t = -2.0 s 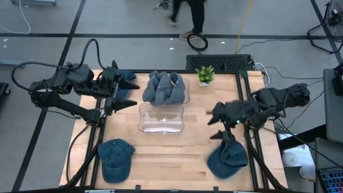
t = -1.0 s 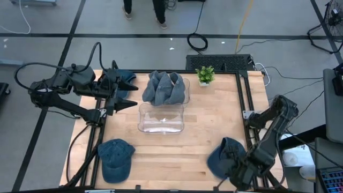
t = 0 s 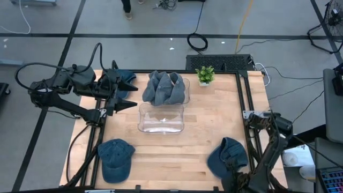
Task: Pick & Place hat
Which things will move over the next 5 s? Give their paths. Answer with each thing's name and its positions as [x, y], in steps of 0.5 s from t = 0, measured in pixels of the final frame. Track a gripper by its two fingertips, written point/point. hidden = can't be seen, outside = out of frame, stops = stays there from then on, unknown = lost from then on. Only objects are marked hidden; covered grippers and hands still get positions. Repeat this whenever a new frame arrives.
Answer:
blue denim baseball cap: [227, 158] [227, 158] [228, 156] [223, 136] [204, 128] [193, 131] [184, 119] [178, 111] [175, 110] stops
robot's left gripper: [138, 90]/[138, 104] [138, 90]/[138, 104] [138, 90]/[138, 104] [138, 90]/[137, 105] [138, 90]/[137, 106] [137, 90]/[135, 109] [138, 78]/[139, 96] [146, 78]/[146, 96] [160, 87]/[157, 105] [166, 92]/[162, 106] [165, 92]/[165, 93]
robot's right gripper: [233, 180]/[229, 168] [233, 172]/[229, 161] [231, 166]/[231, 165] [229, 142]/[229, 142] [212, 137]/[212, 137] [194, 132]/[194, 131] [185, 117]/[185, 117] [185, 105]/[185, 105] [181, 106]/[181, 106] [179, 107]/[179, 107] [178, 107]/[178, 107]

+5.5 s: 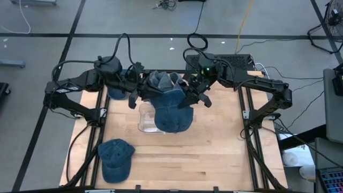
blue denim baseball cap: [172, 110] [169, 107] [163, 93] [156, 78] [149, 62] [153, 49] [157, 40] [159, 39] [161, 40] [167, 48] [182, 78]
robot's left gripper: [164, 95]/[164, 96] [161, 90]/[161, 90] [144, 76]/[144, 76] [128, 62]/[128, 62] [123, 49]/[122, 49] [118, 35]/[118, 35] [124, 32]/[124, 32] [123, 31]/[123, 31] [123, 32]/[123, 32] [132, 34]/[132, 34] [110, 26]/[111, 33]
robot's right gripper: [177, 106]/[177, 106] [178, 105]/[176, 103] [183, 97]/[179, 92] [177, 86]/[175, 80] [178, 79]/[176, 72] [177, 72]/[177, 61] [179, 61]/[180, 51] [181, 58]/[182, 49] [181, 57]/[182, 50] [181, 54]/[181, 54] [192, 65]/[192, 65]

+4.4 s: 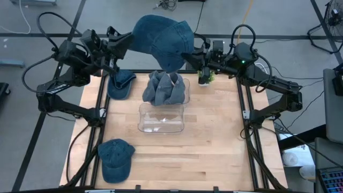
blue denim baseball cap: [163, 41] [182, 76] [181, 83] [185, 98] [177, 112] [172, 122] [174, 119] [175, 116] [176, 116] [176, 117] [175, 119]
robot's left gripper: [132, 34]/[132, 34] [115, 28]/[116, 35] [99, 24]/[100, 32] [101, 26]/[102, 33] [112, 33]/[114, 41] [108, 33]/[110, 41] stops
robot's right gripper: [182, 54]/[182, 53] [190, 63]/[190, 63] [189, 75]/[189, 75] [185, 88]/[185, 88] [176, 106]/[176, 106] [174, 112]/[174, 112] [174, 107]/[174, 107] [175, 112]/[175, 112] [174, 111]/[174, 111] [176, 105]/[176, 105] [177, 114]/[177, 114]

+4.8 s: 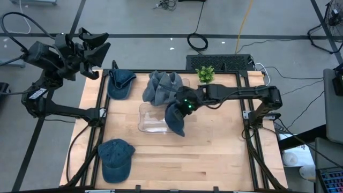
robot's left gripper: [108, 34]/[110, 43] [109, 34]/[110, 43] [105, 35]/[106, 44] [106, 39]/[107, 48] [118, 55]/[119, 63] [124, 89]/[124, 95] [110, 104]/[113, 109] [117, 105]/[121, 109] [116, 115]/[120, 120] [104, 129]/[109, 135] [108, 135]/[112, 142]
robot's right gripper: [175, 113]/[175, 113] [172, 117]/[172, 117] [175, 114]/[176, 114] [177, 106]/[182, 101] [180, 84]/[183, 78] [180, 84]/[182, 76] [181, 89]/[181, 80] [181, 89]/[181, 80] [181, 90]/[181, 81] [180, 93]/[180, 85] [178, 92]/[179, 84]

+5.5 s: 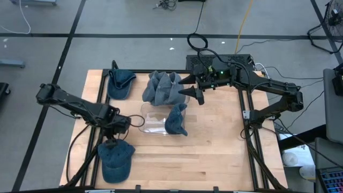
blue denim baseball cap: [116, 160] [117, 162] [118, 158] [121, 145] [125, 132] [131, 106] [140, 90] [145, 89] [149, 88] [153, 88] [157, 88]
robot's left gripper: [108, 141]/[110, 149] [110, 148]/[110, 151] [111, 150]/[111, 150] [115, 145]/[115, 145] [117, 130]/[117, 131] [124, 107]/[124, 108] [133, 92]/[133, 92] [136, 85]/[136, 85] [139, 77]/[139, 77] [143, 79]/[143, 79] [143, 74]/[143, 74]
robot's right gripper: [178, 92]/[178, 84] [178, 91]/[178, 83] [178, 89]/[178, 81] [177, 88]/[178, 81] [177, 89]/[178, 81] [176, 89]/[177, 81] [175, 83]/[179, 74] [166, 85]/[169, 79] [164, 92]/[163, 84] [164, 96]/[164, 88] [164, 103]/[163, 98]

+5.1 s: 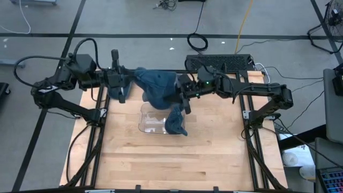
blue denim baseball cap: [158, 88] [171, 71] [197, 45] [200, 44] [193, 49] [189, 49] [170, 47] [151, 46] [139, 63] [145, 65] [151, 65]
robot's left gripper: [144, 74]/[144, 74] [135, 56]/[137, 62] [139, 48]/[141, 59] [166, 54]/[161, 66] [173, 64]/[167, 72] [170, 65]/[169, 66] [162, 66]/[162, 67] [133, 61]/[133, 62] [119, 74]/[119, 74] [124, 76]/[124, 76] [136, 74]/[136, 75]
robot's right gripper: [163, 99]/[163, 98] [176, 86]/[176, 86] [197, 61]/[197, 61] [195, 66]/[195, 65] [190, 67]/[190, 67] [188, 68]/[188, 68] [185, 75]/[184, 70] [189, 88]/[186, 77] [186, 84]/[184, 74] [183, 80]/[181, 70] [182, 81]/[180, 71]

